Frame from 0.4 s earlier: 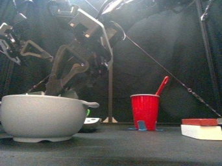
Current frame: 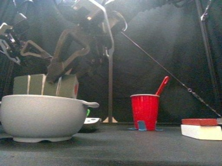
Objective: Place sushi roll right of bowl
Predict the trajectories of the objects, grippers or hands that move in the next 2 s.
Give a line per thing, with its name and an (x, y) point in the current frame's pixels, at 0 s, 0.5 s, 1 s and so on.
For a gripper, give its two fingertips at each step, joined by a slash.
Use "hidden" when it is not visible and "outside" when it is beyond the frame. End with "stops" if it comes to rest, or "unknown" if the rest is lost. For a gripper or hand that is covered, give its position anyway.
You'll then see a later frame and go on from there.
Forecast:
green segmented sushi roll: (46, 87) (87, 72) (135, 95) (141, 119) (147, 124)
right gripper: (51, 82)/(59, 84) (93, 64)/(96, 67) (140, 87)/(137, 88) (146, 112)/(142, 111) (151, 120)/(146, 117)

